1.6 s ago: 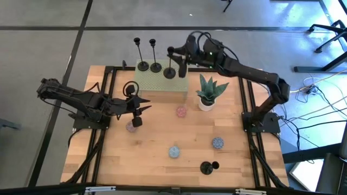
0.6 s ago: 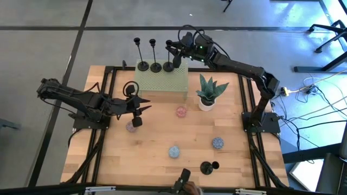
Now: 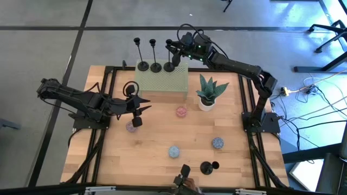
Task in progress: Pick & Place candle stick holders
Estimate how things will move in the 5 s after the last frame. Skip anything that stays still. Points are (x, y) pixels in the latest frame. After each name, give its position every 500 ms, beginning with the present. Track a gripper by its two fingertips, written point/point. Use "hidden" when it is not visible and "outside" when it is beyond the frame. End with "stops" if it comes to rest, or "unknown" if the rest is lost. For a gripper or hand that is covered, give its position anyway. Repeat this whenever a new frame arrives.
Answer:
black candlestick holder: (209, 167) (209, 167) (209, 167) (209, 167) (209, 167) (209, 167) (209, 167) (209, 167) (209, 167) (209, 167) (202, 156)
robot's right gripper: (166, 46)/(168, 43) (166, 47)/(169, 42) (168, 59)/(171, 52) (189, 99)/(189, 90) (211, 127)/(209, 118) (225, 147)/(222, 138) (226, 162)/(220, 153) (218, 163)/(213, 154) (212, 169)/(208, 162) (210, 168)/(207, 163) (201, 157)/(200, 153)

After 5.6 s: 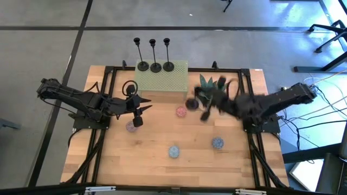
black candlestick holder: (194, 99) (192, 64) (188, 62) (184, 59) (182, 57) stops
robot's right gripper: (192, 91)/(194, 88) (189, 53)/(191, 50) (180, 47)/(182, 44) (179, 46)/(181, 43) (180, 46)/(181, 44) (181, 45)/(183, 43) (182, 44)/(184, 41) (182, 45)/(184, 43) (181, 47)/(183, 45) (181, 49)/(183, 46) (181, 52)/(184, 50)

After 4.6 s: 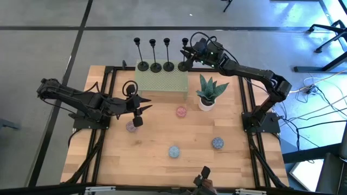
robot's right gripper: (181, 50)/(183, 47) (181, 52)/(184, 50) (182, 51)/(183, 49) (182, 50)/(183, 49) (180, 51)/(181, 50) (180, 52)/(180, 51) (180, 51)/(181, 50) (180, 51)/(180, 50) (179, 53)/(179, 52) (178, 54)/(180, 51) (180, 58)/(184, 53)

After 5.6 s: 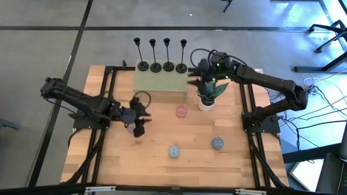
robot's left gripper: (151, 116)/(152, 120) (151, 127)/(152, 130) (152, 123)/(152, 131) (141, 119)/(142, 127) (131, 125)/(133, 134) (127, 123)/(130, 133) (130, 122)/(132, 133) (132, 124)/(133, 134) (134, 122)/(135, 132) stops
robot's right gripper: (187, 82)/(188, 76) (189, 112)/(186, 106) (184, 110)/(181, 103) (185, 103)/(185, 96) (180, 114)/(180, 108) (177, 115)/(177, 109) stops

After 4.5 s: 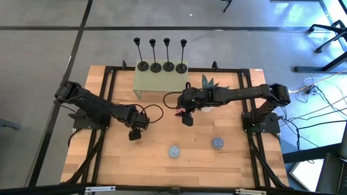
robot's left gripper: (136, 120)/(137, 131) (135, 122)/(136, 131) (140, 121)/(142, 131) (145, 93)/(148, 103) (139, 74)/(145, 82) (140, 73)/(147, 80) (140, 73)/(147, 81) (141, 76)/(148, 84) stops
robot's right gripper: (175, 115)/(176, 109) (175, 115)/(176, 109) (179, 115)/(180, 109) (182, 115)/(183, 109) stops

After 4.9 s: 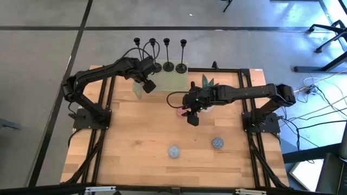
robot's left gripper: (142, 76)/(148, 84) (142, 76)/(148, 83) (141, 75)/(148, 83) (142, 75)/(148, 84) (142, 73)/(147, 83) (144, 69)/(149, 79) (144, 81)/(150, 92) (149, 109)/(153, 121) (155, 118)/(159, 130) (163, 128)/(165, 140) (176, 144)/(173, 156)
robot's right gripper: (182, 115)/(183, 109) (182, 115)/(183, 109) (182, 115)/(183, 109) (182, 115)/(183, 109) (182, 115)/(183, 109) (182, 115)/(183, 109) (184, 116)/(184, 110) (181, 117)/(181, 111) (181, 120)/(180, 109) (187, 125)/(188, 114) (191, 126)/(192, 116)

